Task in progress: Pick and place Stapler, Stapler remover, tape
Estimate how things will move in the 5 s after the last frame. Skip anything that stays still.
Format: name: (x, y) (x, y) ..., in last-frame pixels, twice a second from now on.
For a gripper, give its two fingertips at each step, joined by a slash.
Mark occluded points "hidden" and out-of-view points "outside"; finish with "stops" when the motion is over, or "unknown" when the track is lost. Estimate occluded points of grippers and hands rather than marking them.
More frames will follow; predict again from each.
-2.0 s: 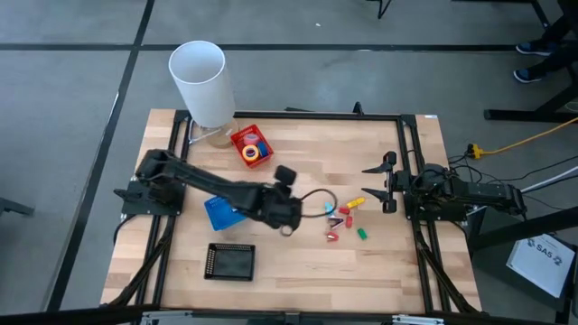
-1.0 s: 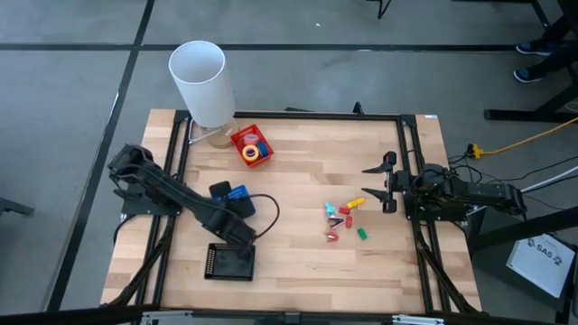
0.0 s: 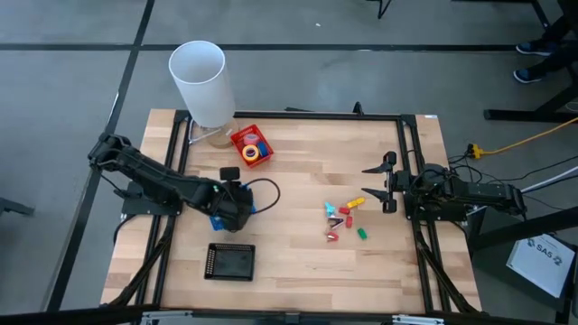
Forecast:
robot's left gripper: (245, 190)/(245, 199) (275, 187)/(274, 195) (306, 190)/(305, 198) (328, 192)/(326, 200) (331, 203)/(328, 210) (331, 211)/(327, 217) (332, 210)/(329, 216) (332, 208)/(331, 211) (330, 207)/(330, 207) (316, 201)/(316, 201) (272, 189)/(272, 190)

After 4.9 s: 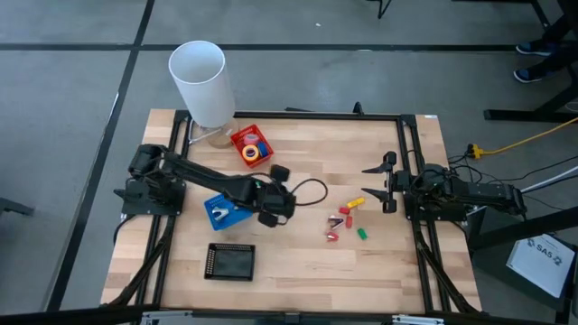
robot's left gripper: (285, 192)/(285, 192) (239, 203)/(239, 203) (232, 206)/(232, 206) (240, 193)/(240, 199) (267, 197)/(266, 205) (303, 202)/(300, 209) (326, 212)/(322, 218) (339, 219)/(336, 225) (341, 225)/(340, 232) stops

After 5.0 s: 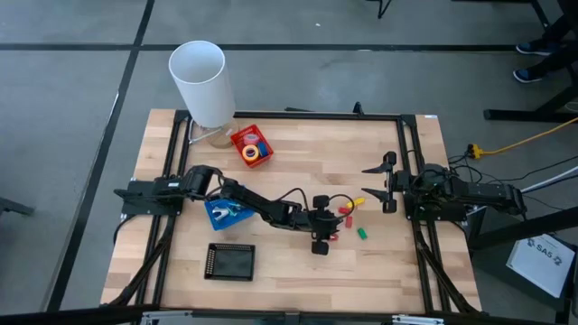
robot's left gripper: (339, 223)/(339, 230) (338, 225)/(338, 229) (339, 227)/(339, 228) (336, 226)/(336, 226) (322, 221)/(322, 221) (294, 205)/(294, 205) (255, 200)/(255, 200) (218, 213)/(218, 213) (225, 215)/(226, 216) (239, 206)/(241, 212) (280, 213)/(279, 220)

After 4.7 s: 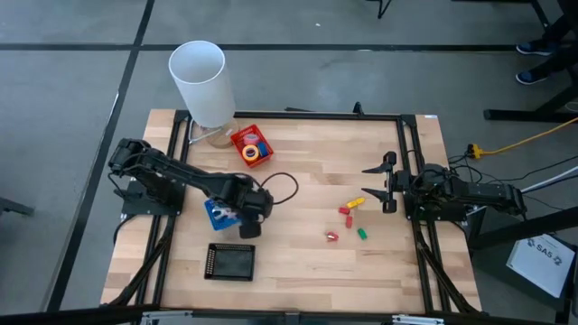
white staple remover: (219, 213) (219, 213) (219, 213) (219, 213) hidden hidden hidden (266, 200) (289, 194) (294, 192) (294, 192)
teal staple remover: hidden hidden hidden hidden hidden hidden hidden (281, 199) (303, 196) stops
pink staple remover: (227, 213) (227, 213) (227, 213) (227, 213) hidden hidden hidden (275, 203) (297, 199) stops
blue staple remover: hidden hidden hidden hidden hidden (240, 204) (246, 202) (288, 200) (311, 200) stops
blue plastic basket: (229, 209) (229, 209) (229, 209) (229, 209) (229, 209) (229, 209) (234, 207) (275, 199) (299, 196) (303, 195) (303, 195)
robot's left gripper: (255, 209)/(255, 215) (292, 214)/(290, 221) (320, 221)/(318, 226) (292, 216)/(290, 221) (226, 221)/(227, 226) (200, 219)/(202, 223) (208, 211)/(209, 214) (255, 195)/(255, 198) (275, 196)/(274, 199) (254, 241)/(253, 244) (238, 262)/(238, 263)

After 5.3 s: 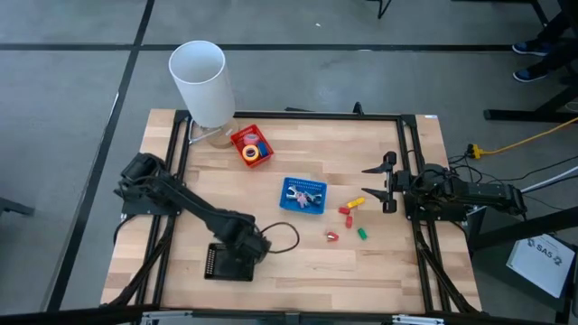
black plastic basket: (229, 262) (247, 235) (248, 232) stops
robot's left gripper: (242, 251)/(242, 252) (260, 216)/(260, 216) (278, 199)/(278, 199) (323, 213)/(323, 216) (344, 225)/(343, 230) (340, 234)/(338, 243) (338, 230)/(336, 244) (336, 232)/(335, 244) (336, 233)/(335, 240) (330, 229)/(330, 232) (307, 210)/(307, 213)

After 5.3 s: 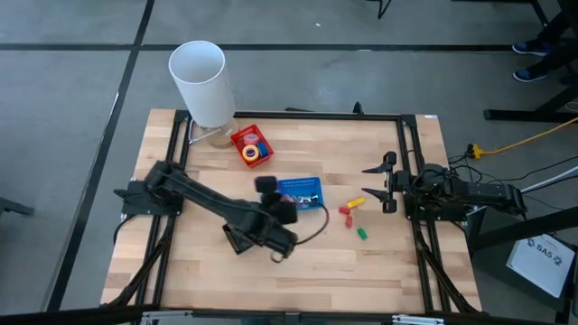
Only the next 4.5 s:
robot's left gripper: (282, 195)/(282, 199) (261, 190)/(262, 193) (252, 206)/(253, 209) (257, 225)/(257, 229) (261, 219)/(261, 226) (269, 213)/(271, 223) (313, 217)/(313, 228) (331, 226)/(329, 236) (320, 221)/(319, 230) (301, 213)/(300, 223)

